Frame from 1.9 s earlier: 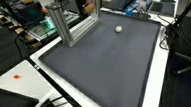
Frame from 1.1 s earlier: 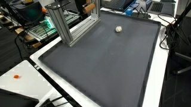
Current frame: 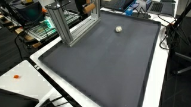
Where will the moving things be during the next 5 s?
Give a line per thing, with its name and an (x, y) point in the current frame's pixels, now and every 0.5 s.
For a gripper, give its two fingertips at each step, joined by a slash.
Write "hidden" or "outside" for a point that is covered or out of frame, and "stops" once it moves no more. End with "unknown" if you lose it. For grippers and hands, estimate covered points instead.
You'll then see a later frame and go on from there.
wooden roller: (88, 5) (88, 5) (88, 5) (88, 5) (89, 5) (89, 5) (89, 5) (89, 5) (90, 4) (93, 2) (102, 1)

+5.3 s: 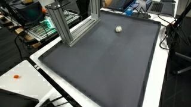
wooden roller: (107, 0) (115, 8) (119, 17) (120, 22) (121, 23) (119, 23) (115, 23) (115, 23) (118, 24) (120, 24) (124, 25)
black robot gripper: outside outside (118, 6)/(120, 4) (118, 12)/(121, 11) (119, 14)/(123, 13) (118, 14)/(121, 13) (115, 15)/(118, 13) (115, 15)/(118, 14) (117, 16)/(119, 14) (120, 16)/(120, 14) (123, 16)/(124, 14)

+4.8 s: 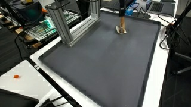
wooden roller: (122, 24) (126, 25) (123, 24) (119, 23) (118, 23) (118, 22) (119, 23) (120, 25) (121, 27) (121, 26) (120, 25)
black robot gripper: (122, 16)/(123, 14) (125, 17)/(125, 15) (122, 16)/(123, 14) (118, 15)/(120, 13) (117, 14)/(120, 13) (117, 14)/(121, 13) (118, 14)/(121, 13) (119, 16)/(123, 15) (120, 17)/(124, 17) (120, 17)/(124, 16) (119, 15)/(122, 14)

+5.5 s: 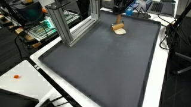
wooden roller: (118, 23) (116, 22) (116, 21) (117, 23) (120, 26) (121, 30) (121, 30) (121, 30) (122, 27) (120, 26) (119, 25)
black robot gripper: (117, 14)/(121, 12) (116, 13)/(120, 12) (115, 13)/(119, 12) (117, 14)/(121, 13) (119, 16)/(123, 16) (120, 19)/(124, 19) (120, 20)/(124, 19) (120, 20)/(124, 19) (120, 17)/(124, 15) (120, 16)/(121, 15) (119, 16)/(119, 14)

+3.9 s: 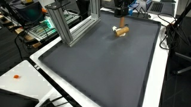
wooden roller: (122, 27) (120, 26) (119, 25) (117, 24) (116, 24) (111, 26) (111, 26) (113, 26) (116, 25) (119, 25) (121, 25)
black robot gripper: (120, 17)/(124, 15) (120, 16)/(122, 15) (119, 16)/(119, 14) (119, 16)/(117, 14) (118, 16)/(116, 15) (113, 19)/(112, 17) (113, 19)/(112, 17) (115, 18)/(113, 16) (118, 17)/(116, 15) (120, 16)/(119, 15) (121, 16)/(120, 15)

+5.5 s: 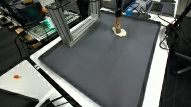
wooden roller: (118, 25) (112, 26) (110, 25) (109, 21) (103, 14) (97, 7) (94, 4) (91, 5) (90, 5) stops
black robot gripper: (118, 17)/(118, 15) (113, 18)/(113, 16) (111, 17)/(112, 15) (108, 12)/(110, 10) (102, 7)/(104, 6) (95, 2)/(98, 1) outside outside outside outside outside

